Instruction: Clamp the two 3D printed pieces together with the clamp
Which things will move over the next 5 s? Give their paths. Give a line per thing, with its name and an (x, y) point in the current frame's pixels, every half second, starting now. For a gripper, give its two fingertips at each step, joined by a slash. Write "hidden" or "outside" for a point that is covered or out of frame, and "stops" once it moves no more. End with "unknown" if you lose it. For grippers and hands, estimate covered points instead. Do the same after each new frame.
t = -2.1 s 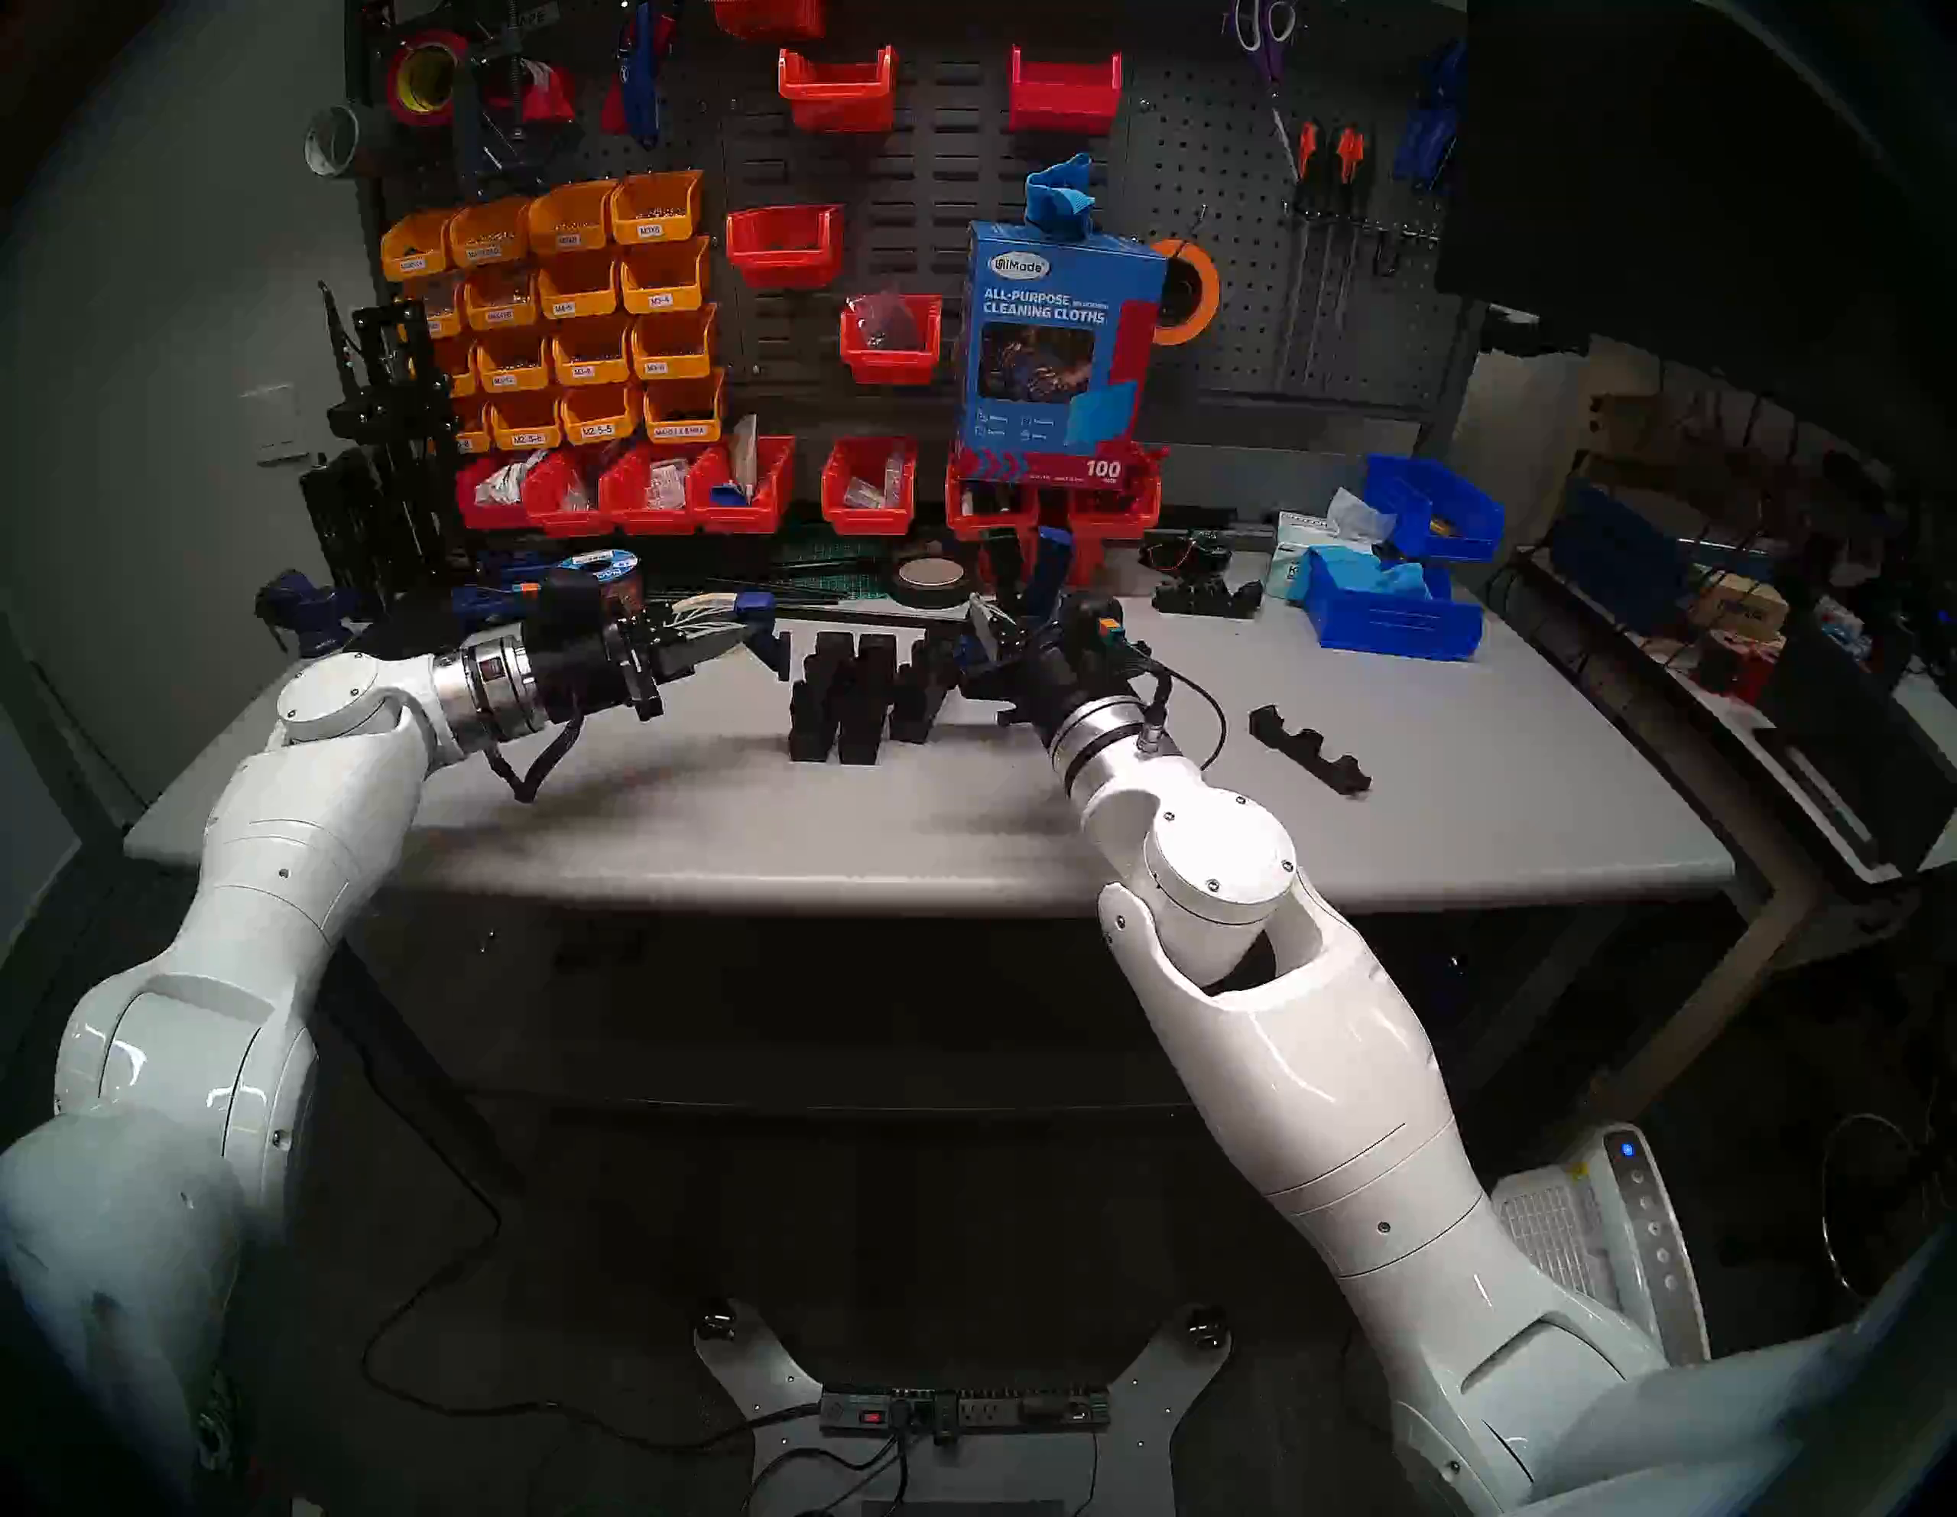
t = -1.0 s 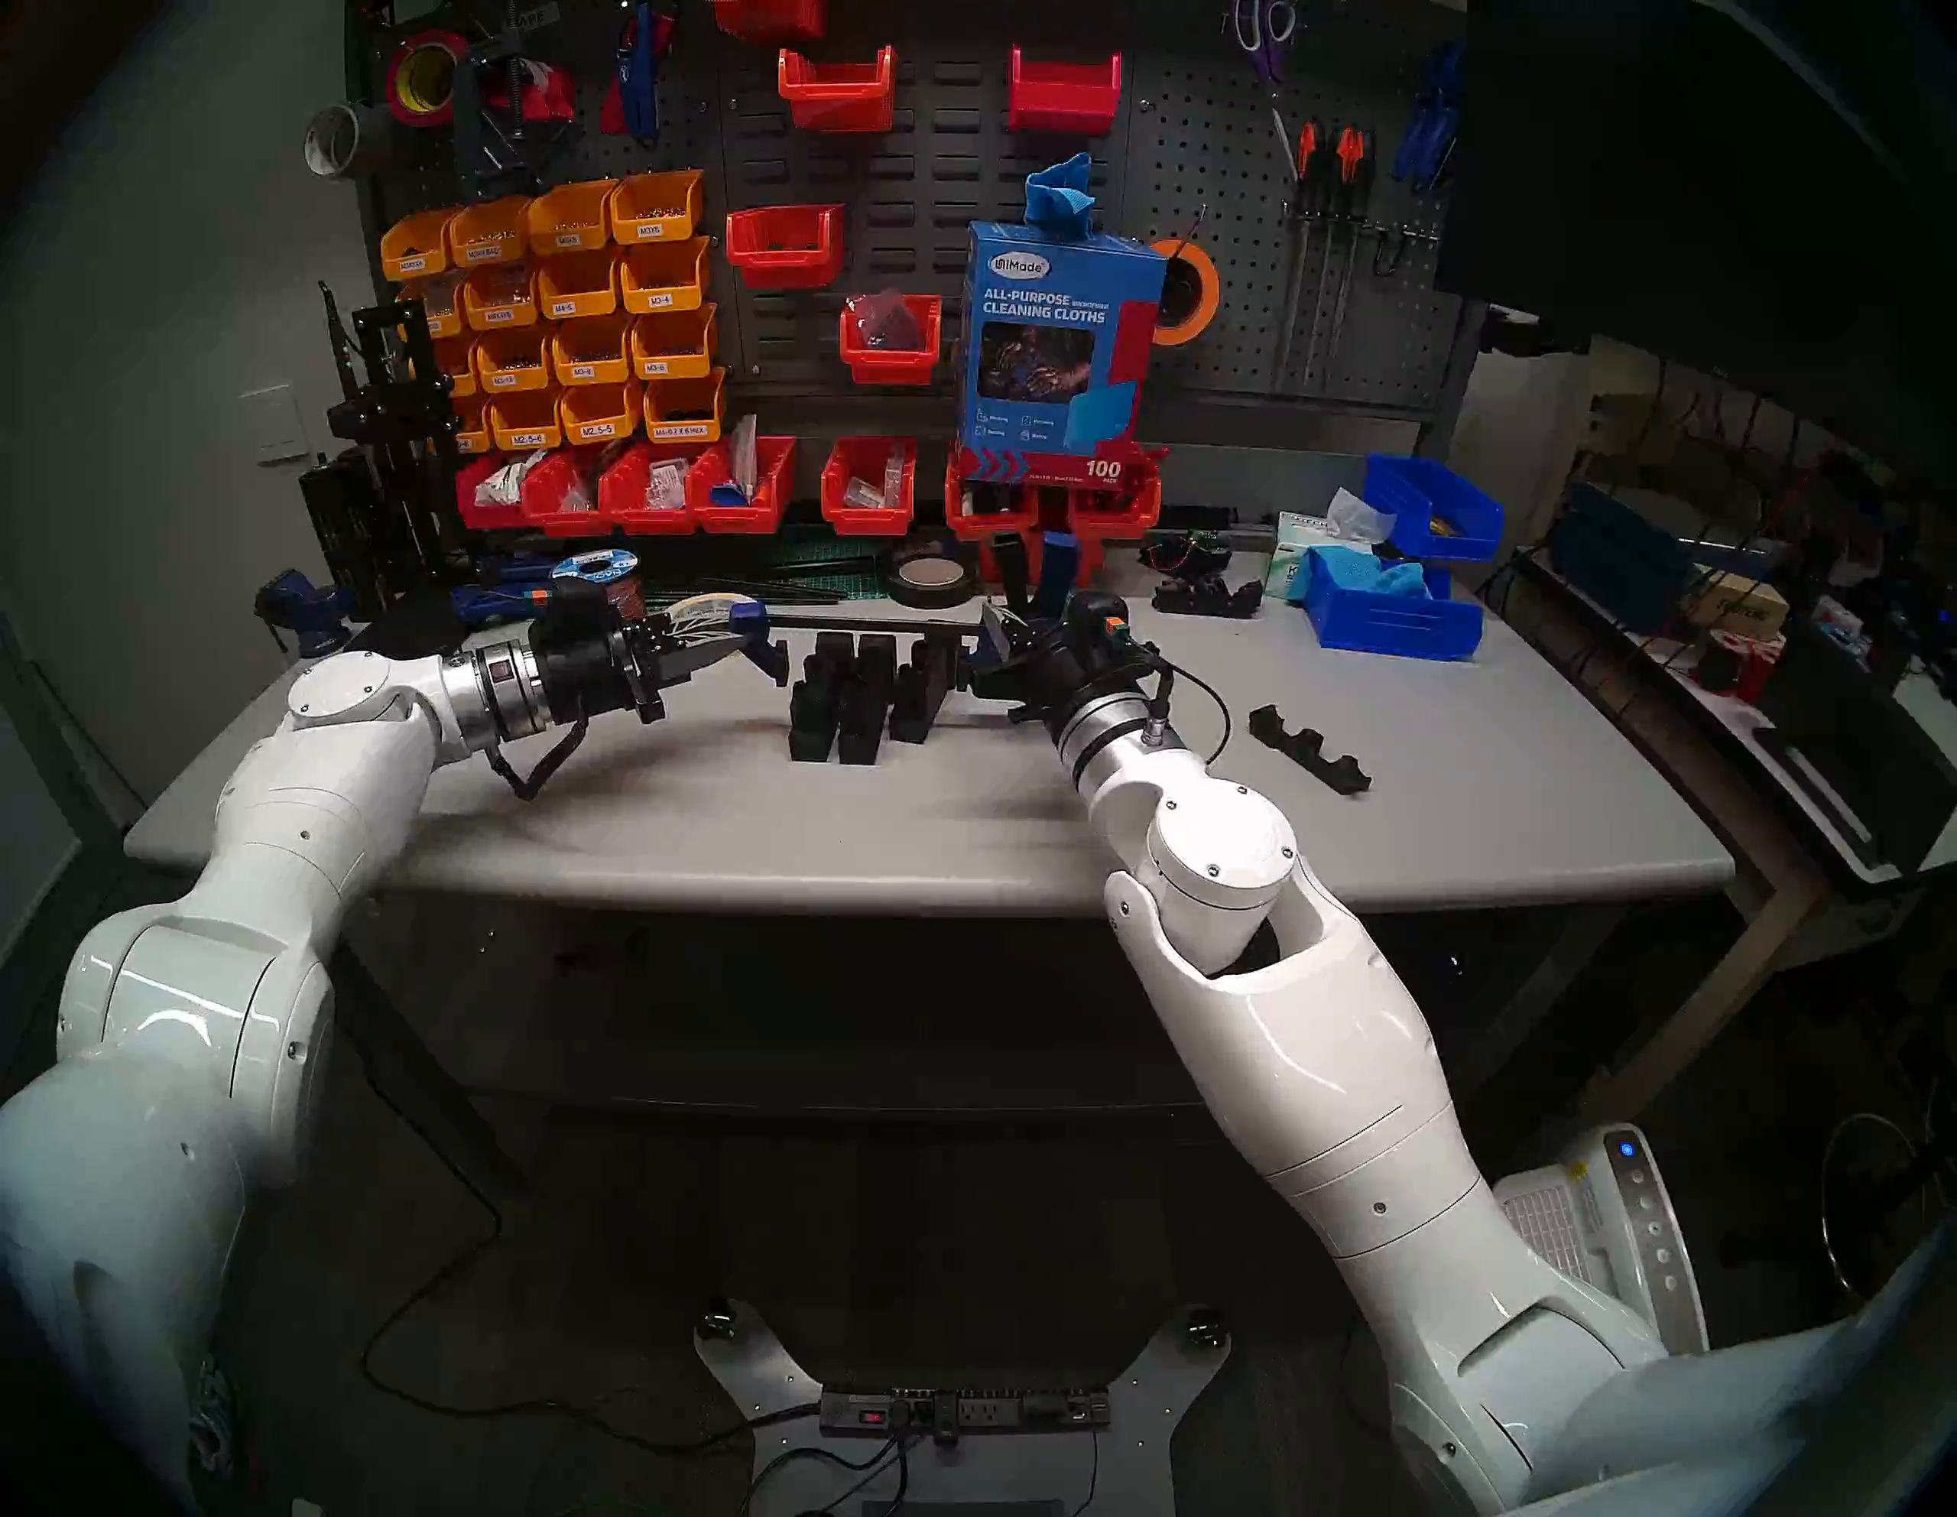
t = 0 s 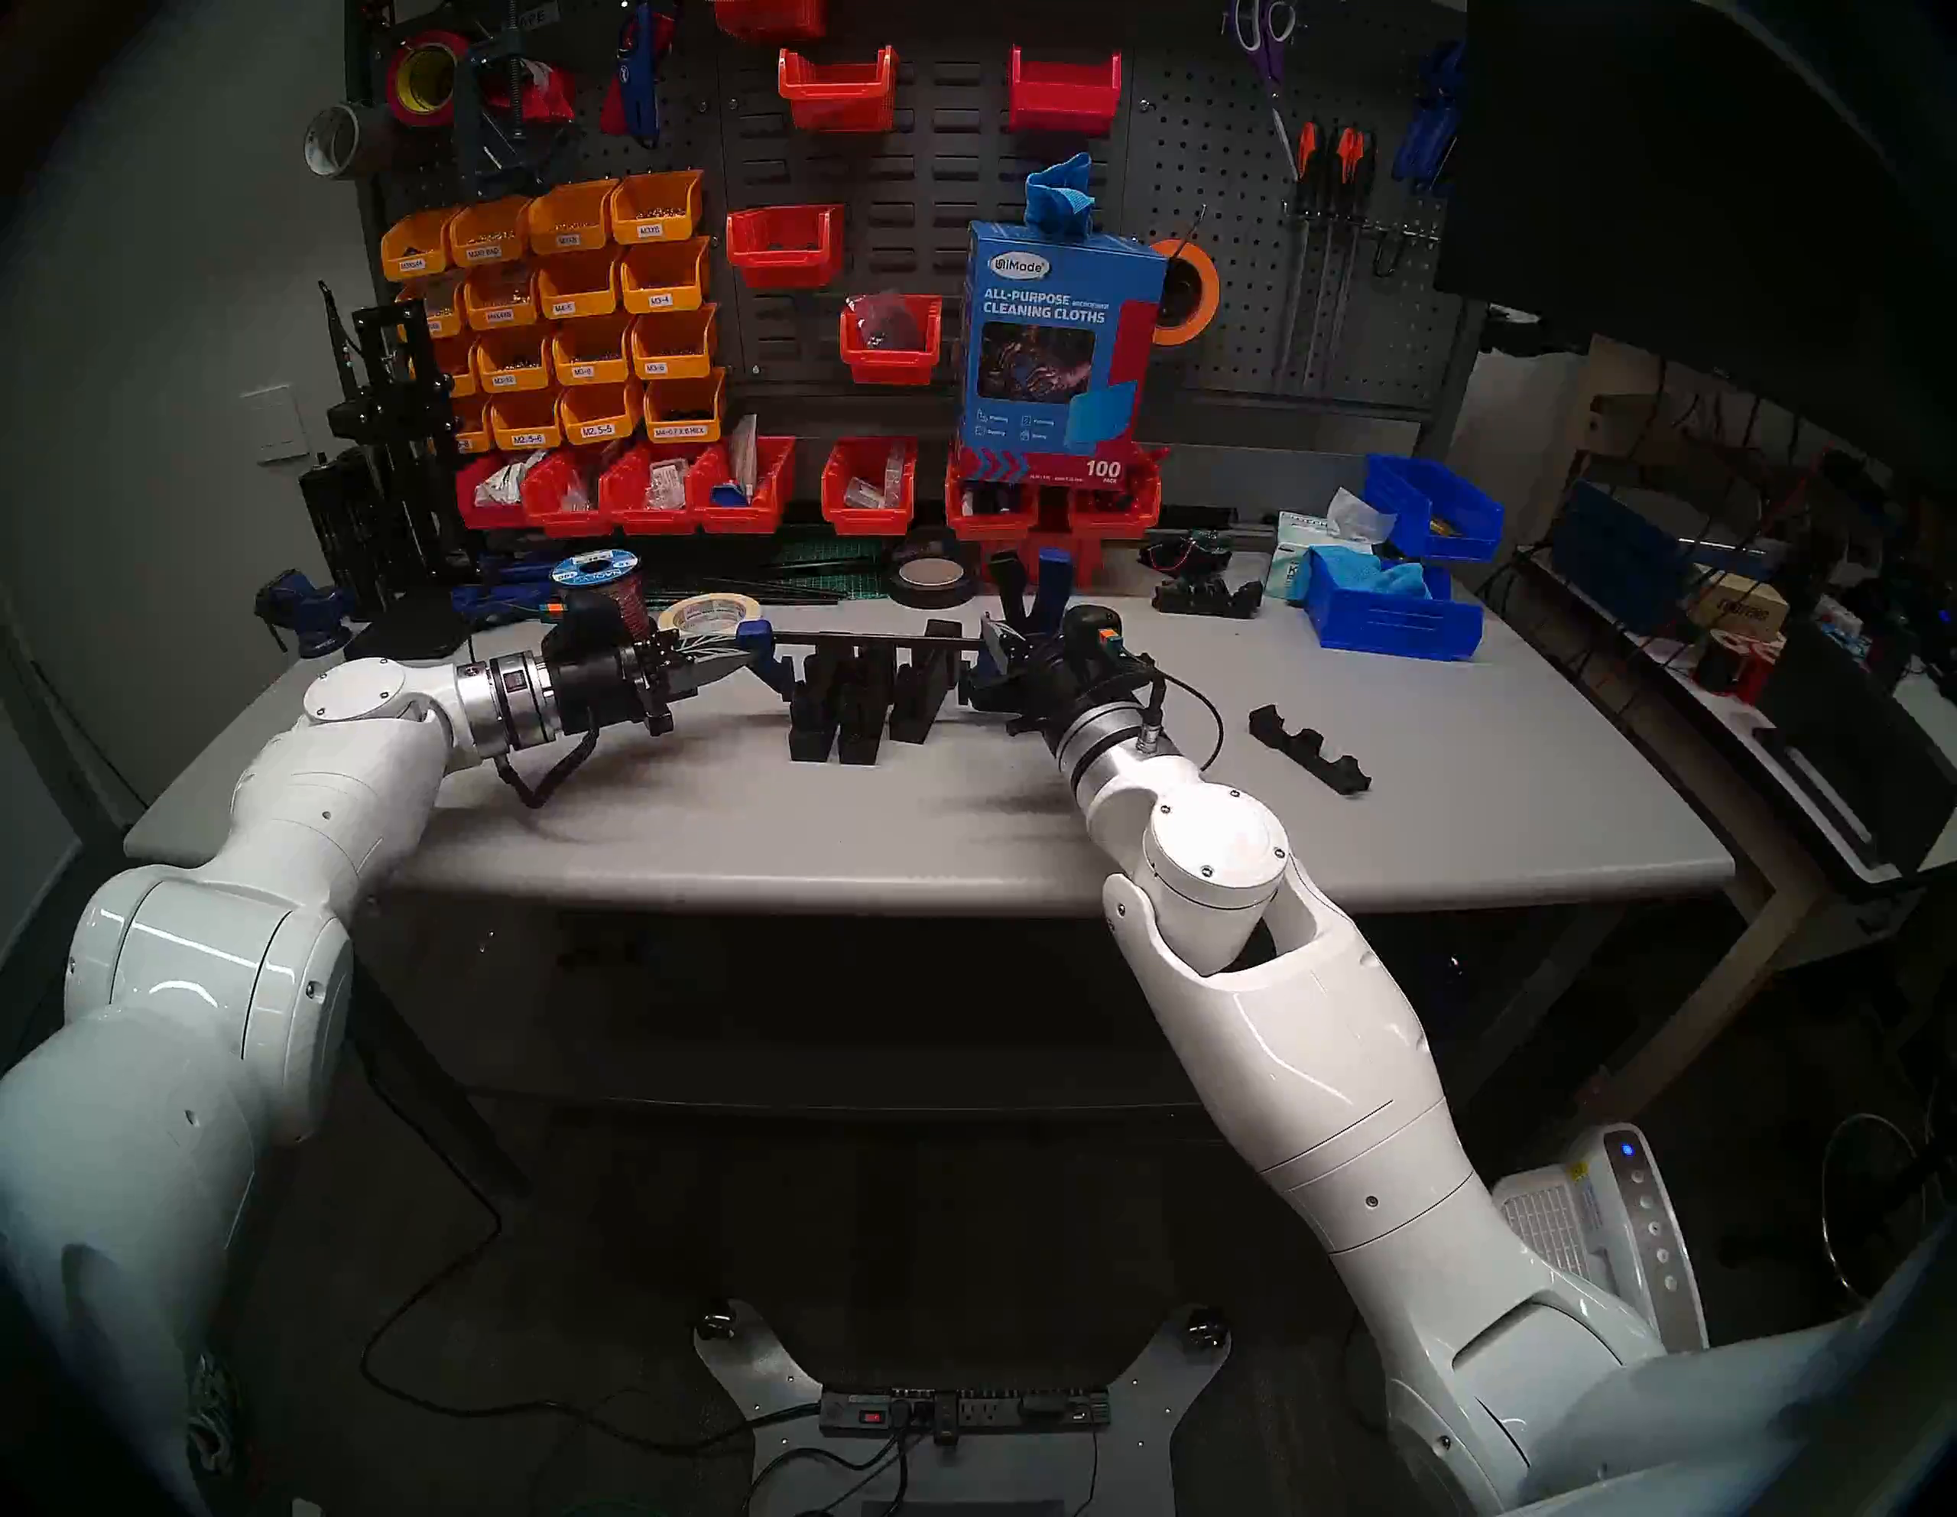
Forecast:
robot's right gripper: (1053, 634)/(1018, 638) (1053, 639)/(1019, 644) (1056, 644)/(1023, 648) (1053, 646)/(1022, 650) (1054, 646)/(1022, 650) (1053, 646)/(1021, 650) (1052, 647)/(1021, 650) (1052, 646)/(1020, 650) (1038, 645)/(1007, 649) (1024, 643)/(992, 648) (1007, 642)/(975, 646)

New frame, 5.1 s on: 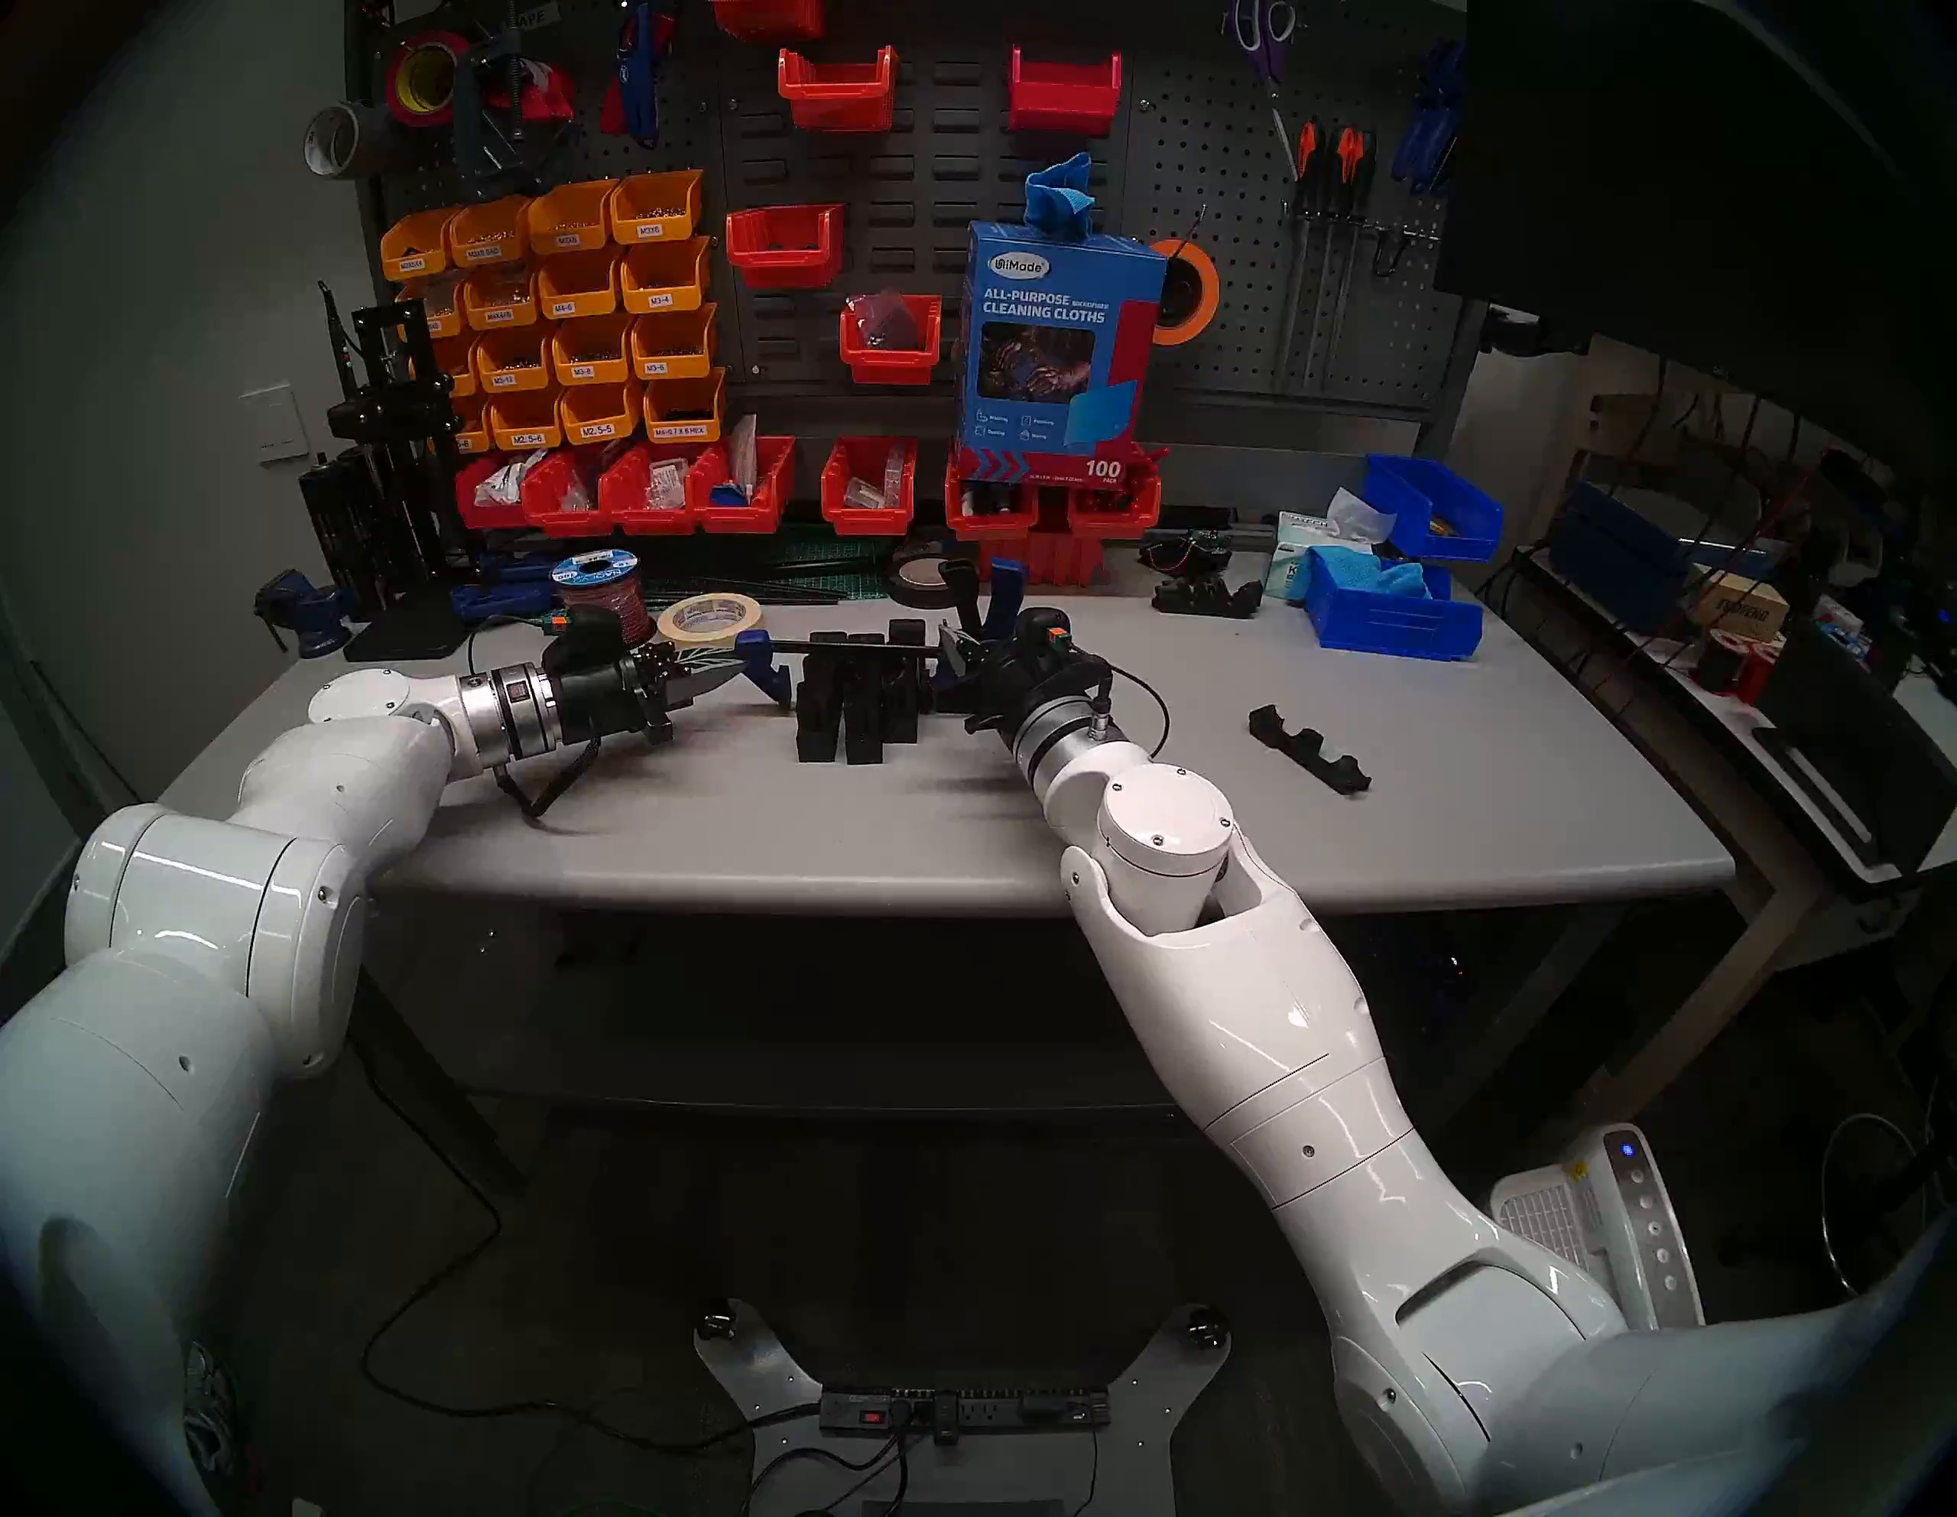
black 3D printed piece: (820, 697) (818, 697) (812, 697) (800, 697) (788, 697) stops
black 3D printed piece: (865, 700) (860, 700) (851, 700) (838, 700) (825, 700) stops
black 3D printed piece: (902, 682) (894, 682) (885, 682) (875, 684) (864, 685) stops
robot's right gripper: (1004, 641)/(972, 646) (992, 639)/(961, 643) (988, 638)/(957, 642) (980, 640)/(949, 644) (964, 640)/(934, 644) (954, 641)/(937, 643) (953, 641)/(937, 643) (953, 641)/(936, 644) (946, 640)/(926, 644) (942, 638)/(897, 647) (934, 640)/(909, 646)

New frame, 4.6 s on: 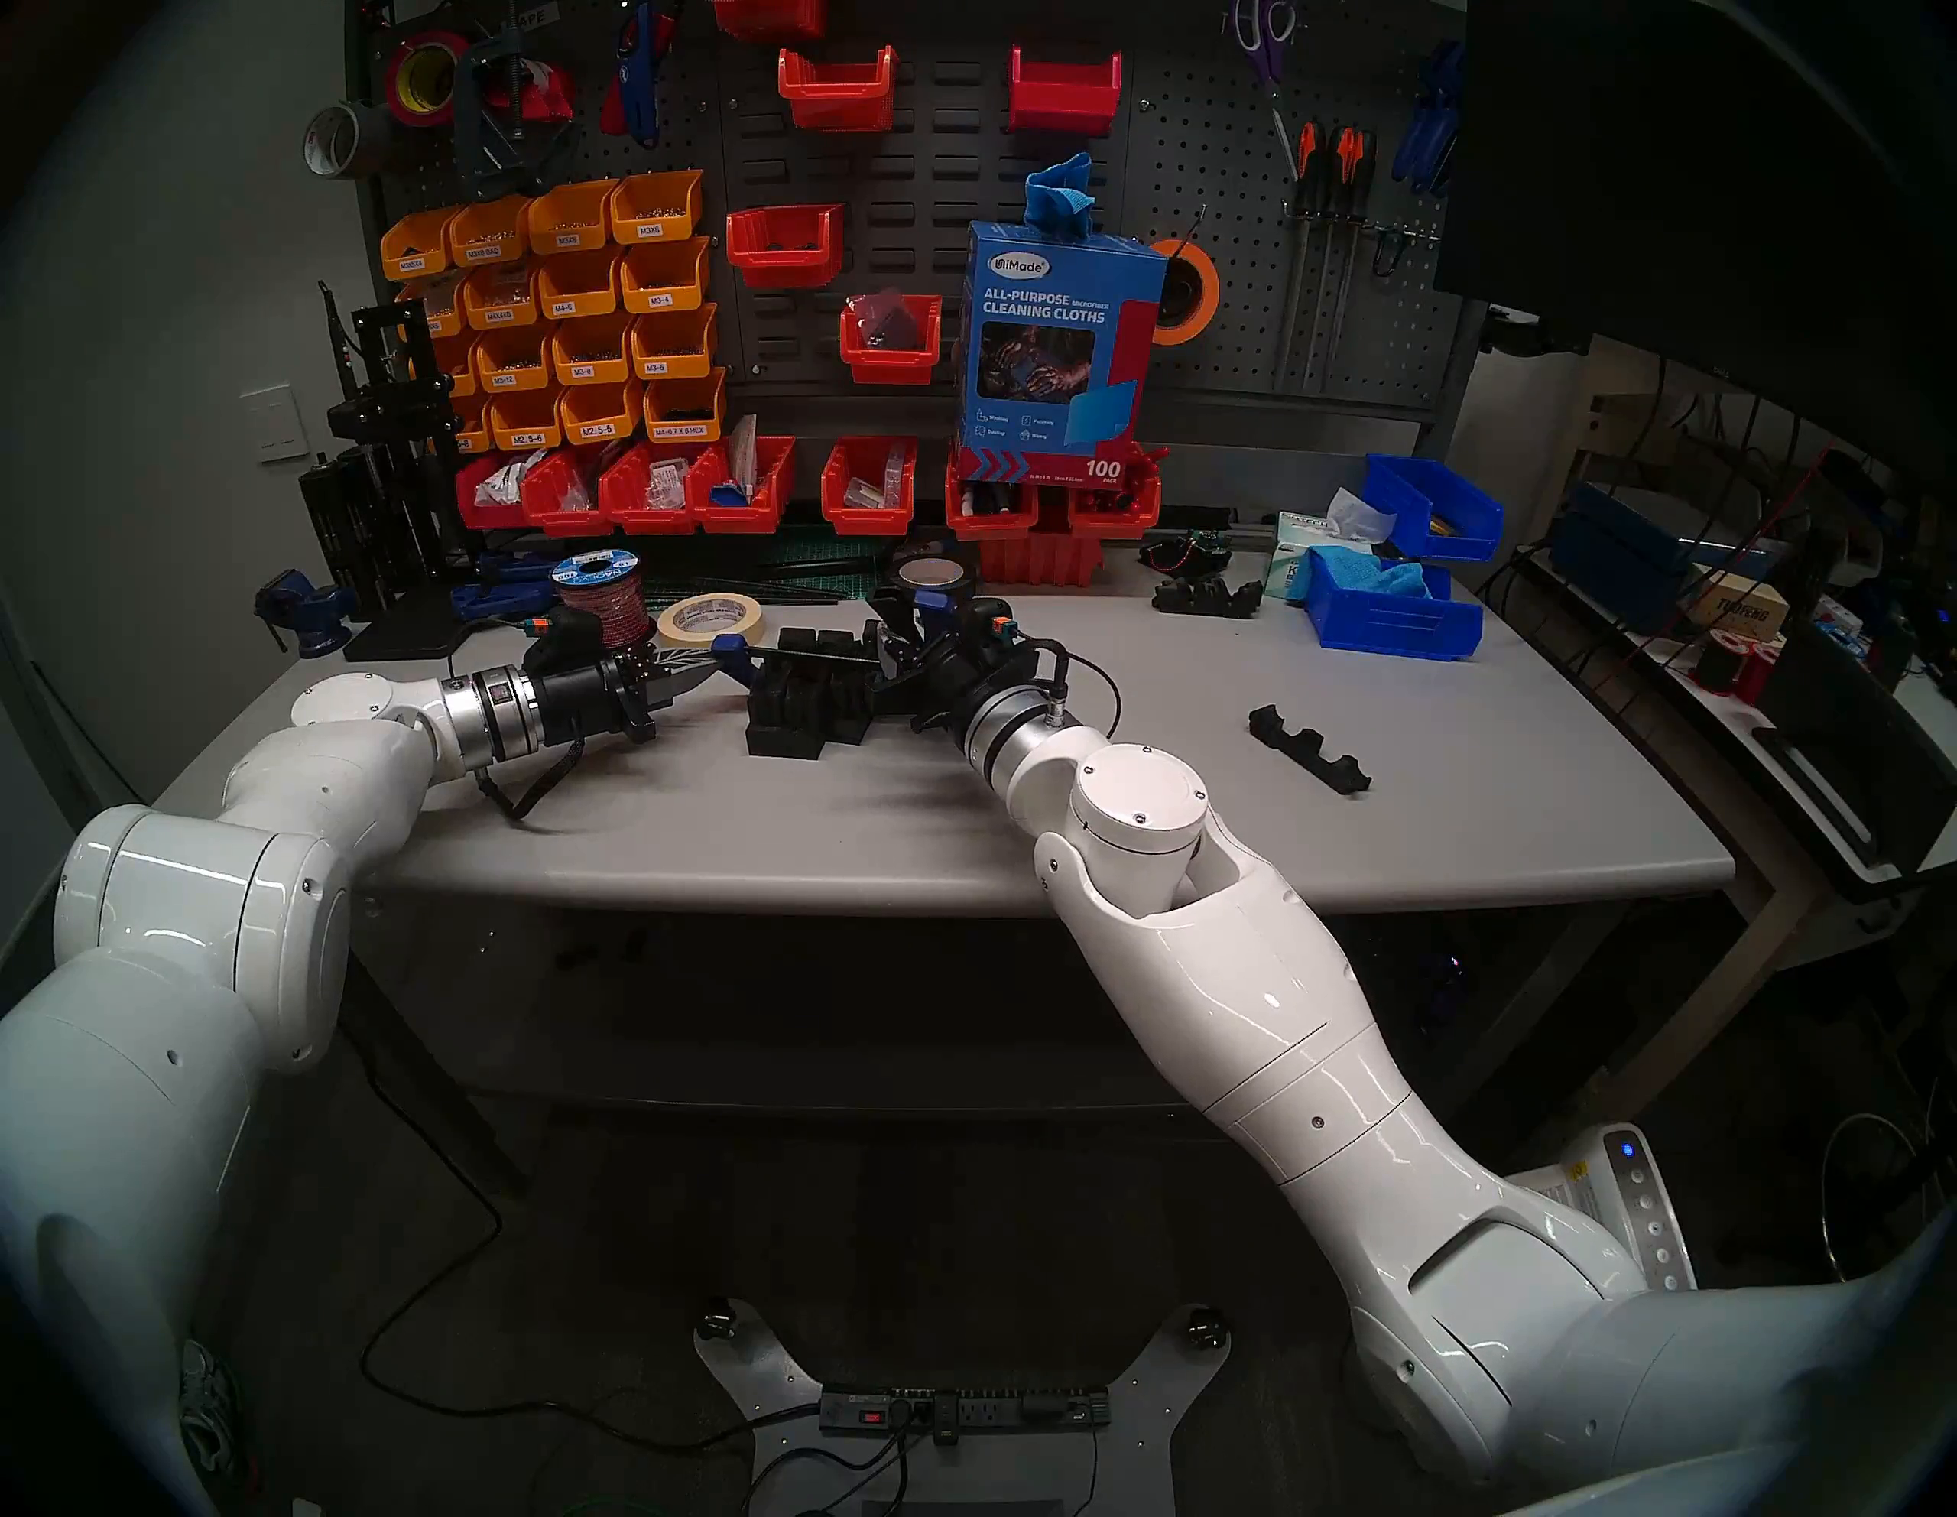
robot's right gripper: (941, 638)/(896, 647) (934, 640)/(909, 645) (935, 640)/(910, 645) (936, 645)/(911, 651) (935, 650)/(912, 654) (937, 652)/(915, 657) (945, 651)/(924, 655) (987, 647)/(904, 662) (996, 646)/(914, 661) (1022, 635)/(940, 651) (1031, 634)/(949, 651)

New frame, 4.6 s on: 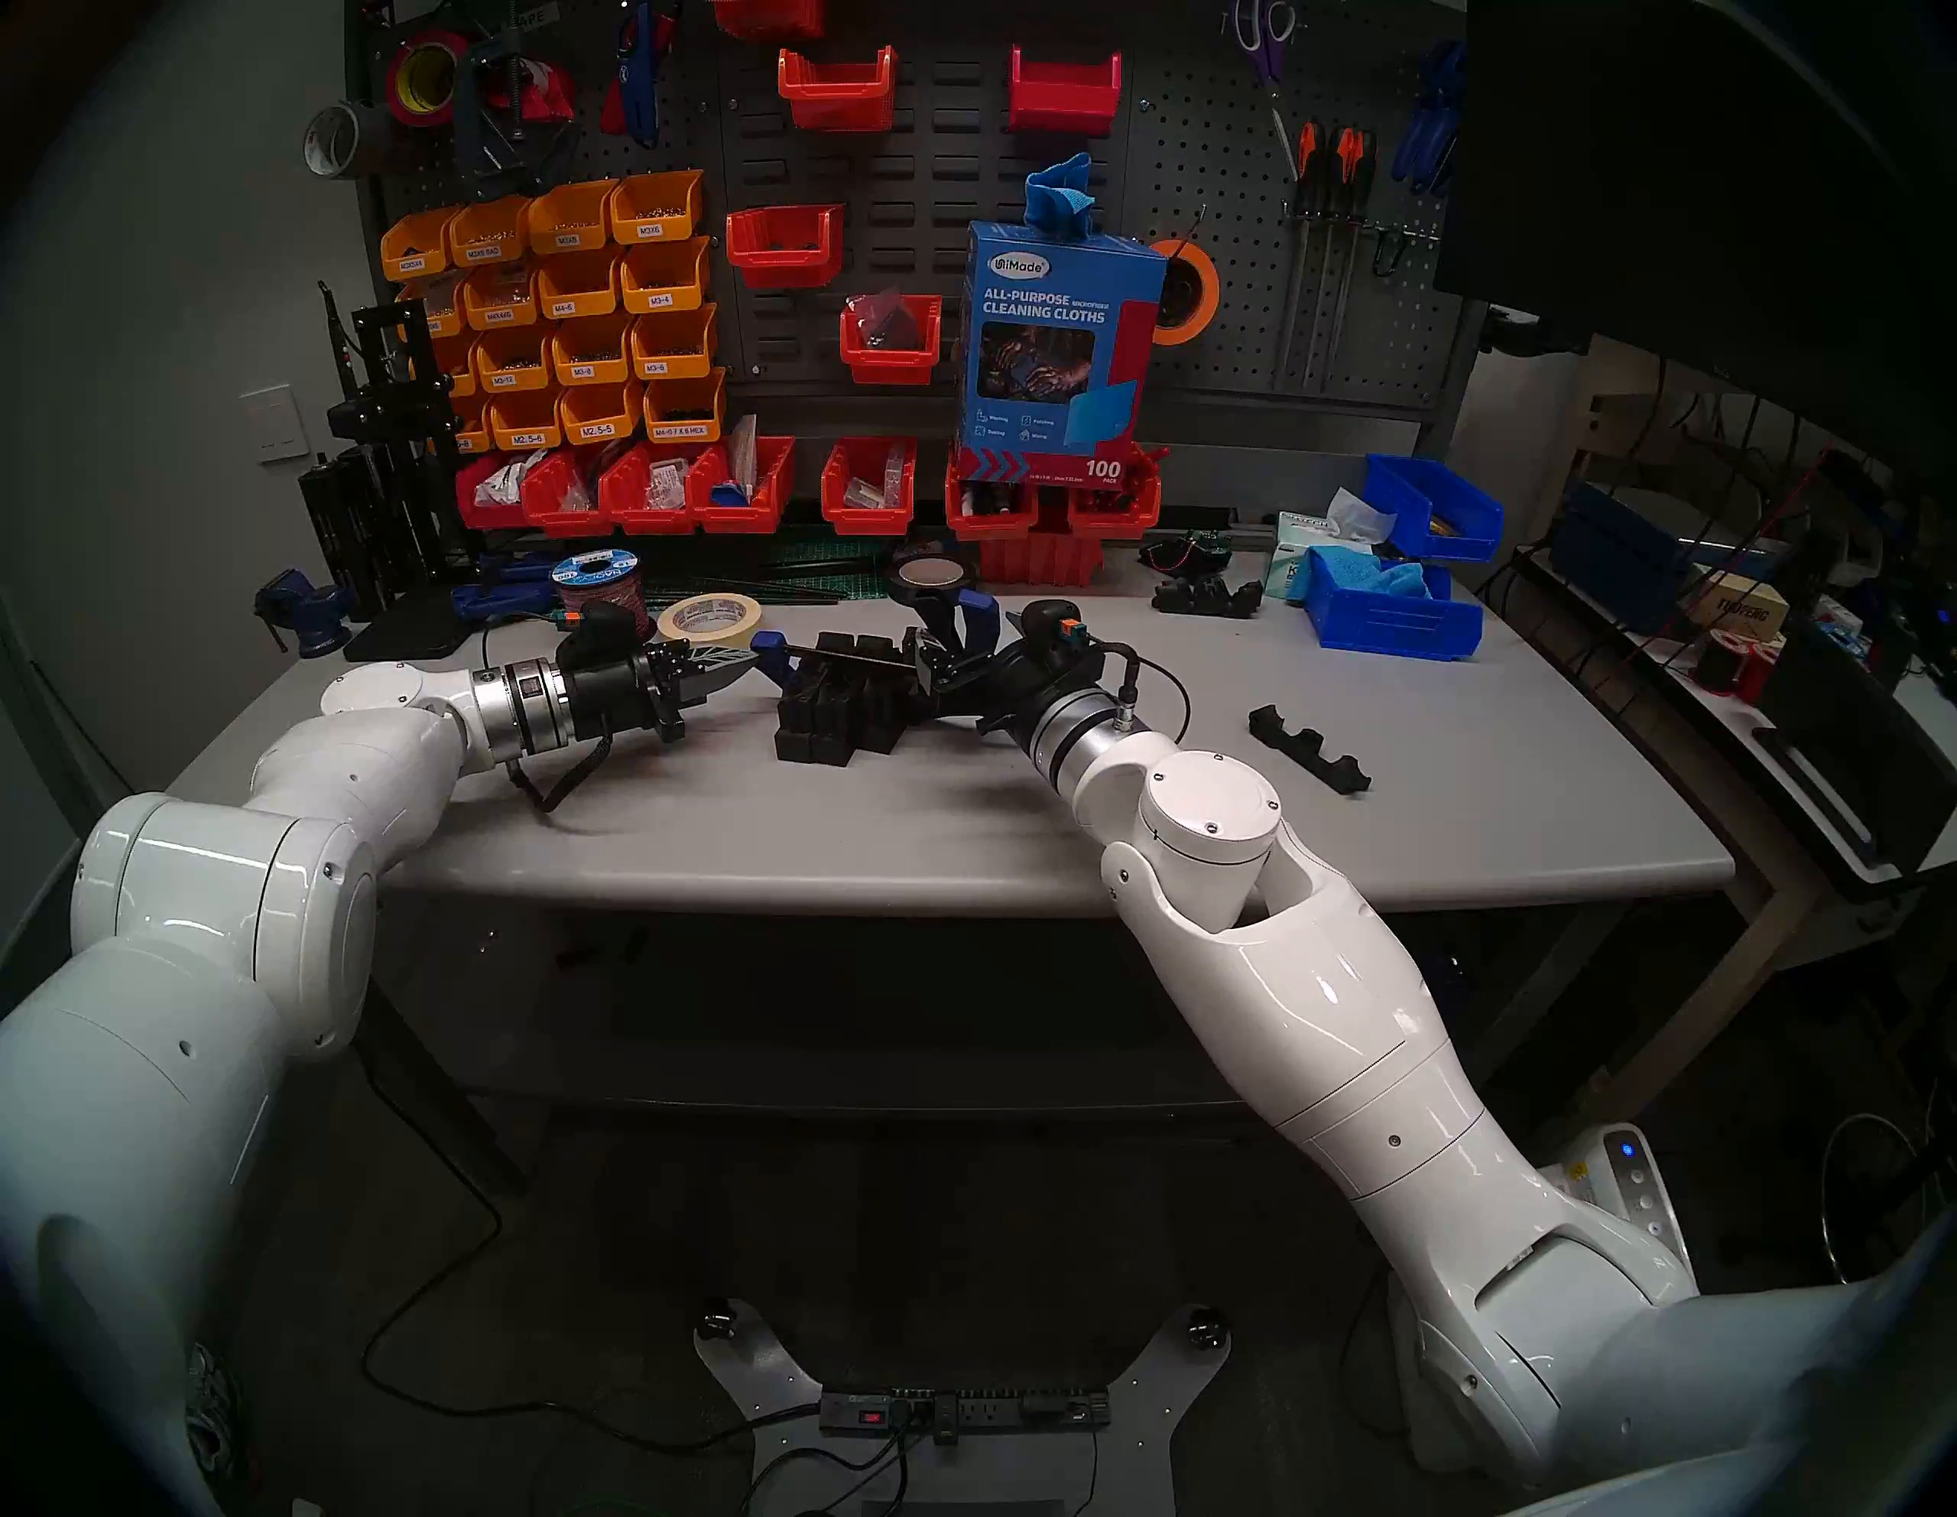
robot's left gripper: (712, 661)/(714, 663) (712, 661)/(713, 663) (712, 661)/(713, 663) (711, 661)/(712, 663) (711, 661)/(712, 663) (711, 661)/(712, 663) (707, 658)/(709, 660) (698, 649)/(699, 651) (674, 626)/(675, 628) (634, 596)/(635, 598) (577, 570)/(578, 572)
robot's right gripper: (1027, 635)/(944, 651) (1030, 633)/(948, 651) (1006, 609)/(923, 630) (984, 565)/(898, 588) (1005, 527)/(916, 547) (1038, 526)/(949, 543) (1048, 544)/(961, 560) (1042, 550)/(956, 565) (1073, 534)/(987, 549) (1158, 508)/(1070, 519) (1258, 496)/(1169, 500)

